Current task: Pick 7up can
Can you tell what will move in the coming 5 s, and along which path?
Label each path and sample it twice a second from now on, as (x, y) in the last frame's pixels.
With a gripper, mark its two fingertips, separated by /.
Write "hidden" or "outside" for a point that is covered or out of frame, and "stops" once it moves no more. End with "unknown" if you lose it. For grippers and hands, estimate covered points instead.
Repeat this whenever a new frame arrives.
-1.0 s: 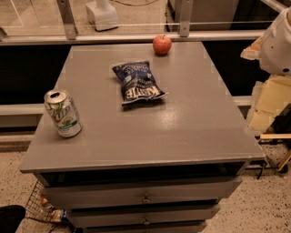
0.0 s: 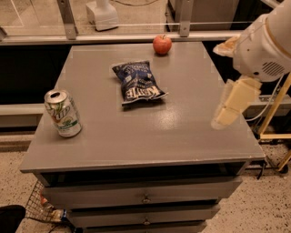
robot gripper: (216, 126)/(215, 50) (188, 119)/(191, 51) (167, 116)/(176, 55) (160, 115)/(169, 54) (140, 112)/(151, 54) (115, 113)/(129, 57) (96, 118)/(111, 63) (80, 126)/(95, 69) (64, 133)/(80, 76) (50, 124)/(62, 89) (45, 121)/(56, 94)

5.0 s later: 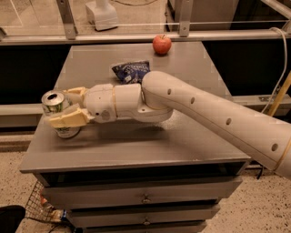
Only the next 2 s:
7up can: (61, 114) (60, 114) (60, 114) (60, 105) (60, 86)
robot gripper: (45, 121)/(56, 94) (44, 120)/(55, 95) (45, 121)/(55, 95) (44, 112)/(55, 85) (44, 93)/(56, 65)

